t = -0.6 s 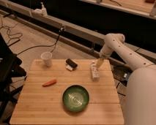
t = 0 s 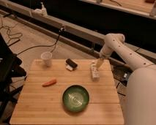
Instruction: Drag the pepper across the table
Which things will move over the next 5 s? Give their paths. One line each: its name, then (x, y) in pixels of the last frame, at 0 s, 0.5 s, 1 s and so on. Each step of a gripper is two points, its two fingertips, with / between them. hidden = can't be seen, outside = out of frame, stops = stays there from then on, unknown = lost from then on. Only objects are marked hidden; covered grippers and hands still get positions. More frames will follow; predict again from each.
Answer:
robot's right gripper: (96, 67)/(101, 56) (96, 67)/(101, 56) (96, 67)/(101, 56) (96, 66)/(101, 56) (87, 56)/(90, 44) (76, 50)/(79, 35) (75, 51)/(77, 34) (75, 54)/(74, 38) (65, 57)/(62, 42) (55, 63)/(52, 48) (50, 68)/(46, 54)

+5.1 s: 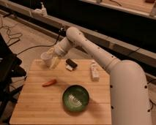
red pepper: (50, 83) (50, 83) (50, 83) (50, 83) (50, 83) (50, 83) (50, 83) (50, 83) (52, 84) (54, 84) (60, 85)
robot's right gripper: (50, 68)/(46, 54) (51, 69)/(47, 56) (48, 75)/(44, 63) (46, 81)/(43, 70) (47, 82)/(43, 71) (48, 84)/(46, 74) (50, 85)/(49, 78) (51, 83)/(51, 82) (52, 84)/(52, 83) (55, 84)/(55, 84) (61, 85)/(61, 84)

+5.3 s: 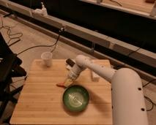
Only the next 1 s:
red pepper: (64, 85) (68, 86) (78, 85)
robot's right gripper: (65, 84)/(65, 84) (71, 85)/(71, 85) (79, 85)/(79, 84)

